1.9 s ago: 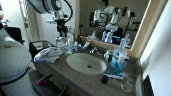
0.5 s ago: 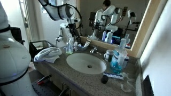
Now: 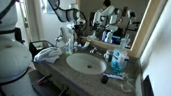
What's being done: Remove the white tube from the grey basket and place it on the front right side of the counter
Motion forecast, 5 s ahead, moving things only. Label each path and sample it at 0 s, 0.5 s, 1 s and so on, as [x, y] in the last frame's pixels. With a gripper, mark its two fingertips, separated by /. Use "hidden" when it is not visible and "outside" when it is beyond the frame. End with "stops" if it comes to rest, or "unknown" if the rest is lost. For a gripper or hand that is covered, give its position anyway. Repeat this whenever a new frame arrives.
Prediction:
white tube: [87, 44] [87, 44] [87, 44] [87, 44] [87, 44] [87, 44] [87, 42] [86, 41] [86, 39] [87, 38] [88, 38]
gripper: [82, 39]/[78, 37] [84, 42]/[80, 40] [86, 43]/[82, 40] [89, 44]/[84, 42] [89, 45]/[85, 44] [90, 45]/[88, 45] [89, 44]/[89, 44] [90, 41]/[89, 41] [89, 41]/[89, 40] [90, 38]/[90, 38] [93, 39]/[93, 39]

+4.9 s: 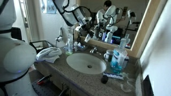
white tube: [88, 38] [89, 41] [90, 44] [90, 50] [90, 57] [92, 62] [96, 65] [98, 69] [97, 72] [95, 74] [95, 74]
gripper: [92, 38]/[92, 38] [96, 41]/[96, 41] [97, 44]/[97, 44] [96, 49]/[96, 49] [96, 56]/[96, 56] [98, 62]/[99, 62] [103, 63]/[103, 63] [104, 69]/[104, 69] [103, 72]/[103, 72] [101, 75]/[101, 75] [99, 76]/[101, 75]

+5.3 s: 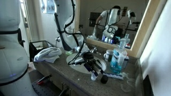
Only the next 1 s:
gripper: [97, 76]/[102, 73] [96, 71]/[103, 67] [97, 66]/[104, 62]

